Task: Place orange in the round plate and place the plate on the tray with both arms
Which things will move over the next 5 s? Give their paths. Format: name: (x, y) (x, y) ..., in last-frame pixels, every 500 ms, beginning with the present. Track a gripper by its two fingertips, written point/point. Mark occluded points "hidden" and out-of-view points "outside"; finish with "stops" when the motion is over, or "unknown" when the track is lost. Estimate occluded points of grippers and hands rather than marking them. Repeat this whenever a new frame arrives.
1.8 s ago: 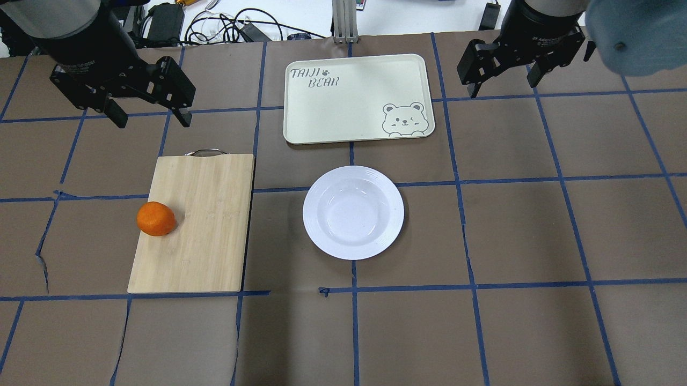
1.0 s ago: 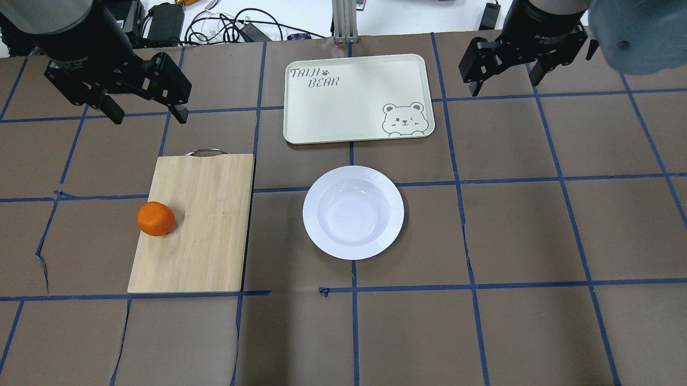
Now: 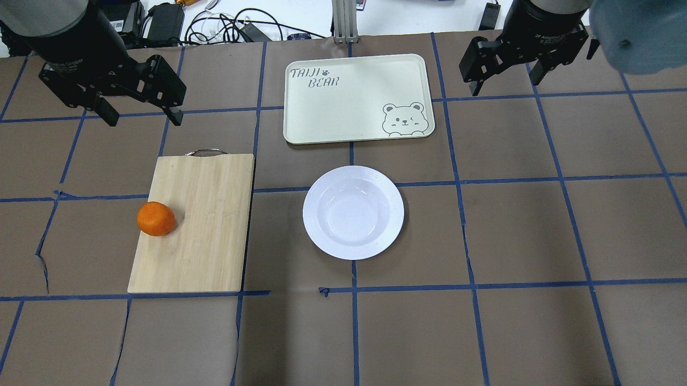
orange: (157, 219) (157, 219) (157, 219) (157, 219) (159, 217) (175, 207) (200, 197) (270, 197) (327, 206) (334, 207) (340, 209)
robot's left gripper: (118, 122)/(177, 121) (127, 136)/(182, 135) (136, 173)/(184, 174) (123, 200)/(166, 203) (140, 217)/(179, 221) (144, 218)/(173, 222) (185, 200)/(215, 200) (257, 202)/(288, 195) (313, 212)/(343, 202) (330, 216)/(359, 205) (310, 174)/(350, 162)
robot's right gripper: (474, 91)/(530, 82) (474, 91)/(530, 82) (474, 91)/(530, 82) (474, 91)/(530, 82) (474, 91)/(530, 82) (474, 91)/(530, 82) (474, 92)/(530, 83) (474, 92)/(530, 83) (474, 92)/(530, 83) (474, 92)/(529, 83) (457, 100)/(510, 94)

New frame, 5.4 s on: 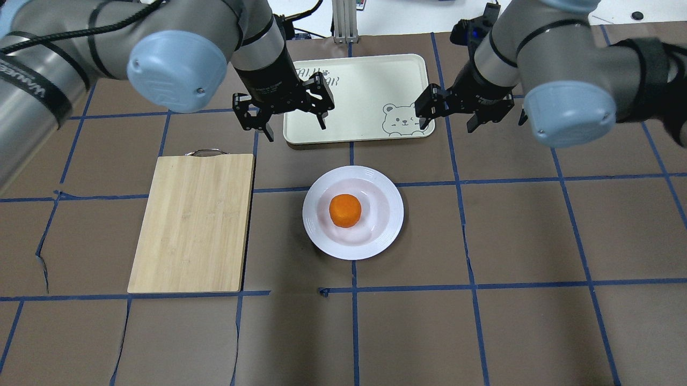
orange: (345, 210) (345, 208) (345, 208) (345, 208) (345, 208) (346, 208) (345, 195) (348, 173) (356, 136) (357, 93) (356, 92)
white round plate: (353, 212) (353, 212) (353, 212) (353, 212) (354, 212) (354, 212) (355, 200) (358, 179) (367, 142) (366, 99) (365, 96)
robot's left gripper: (274, 138)/(321, 126) (231, 133)/(289, 124) (220, 150)/(280, 142) (210, 129)/(269, 128) (181, 116)/(238, 119) (174, 131)/(232, 134) stops
robot's right gripper: (423, 124)/(467, 127) (395, 171)/(430, 180) (371, 193)/(405, 200) (370, 205)/(404, 213) (372, 209)/(401, 217) (379, 213)/(389, 216) (382, 209)/(386, 210) (384, 186)/(386, 187) (395, 148)/(397, 149) (393, 99)/(395, 100) (390, 101)/(392, 102)

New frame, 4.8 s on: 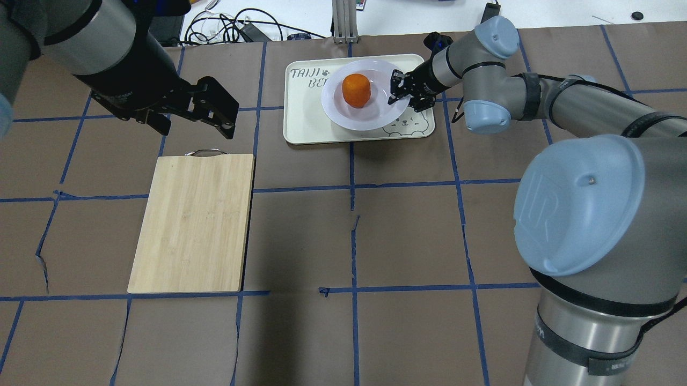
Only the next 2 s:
robot's left gripper: (171, 129)/(229, 132) (171, 130)/(230, 132) (174, 134)/(232, 137) (181, 136)/(238, 138) (174, 144)/(232, 146)
robot's right gripper: (391, 100)/(392, 102) (389, 95)/(397, 101) (399, 65)/(429, 80) (431, 61)/(473, 71) (464, 58)/(517, 59)

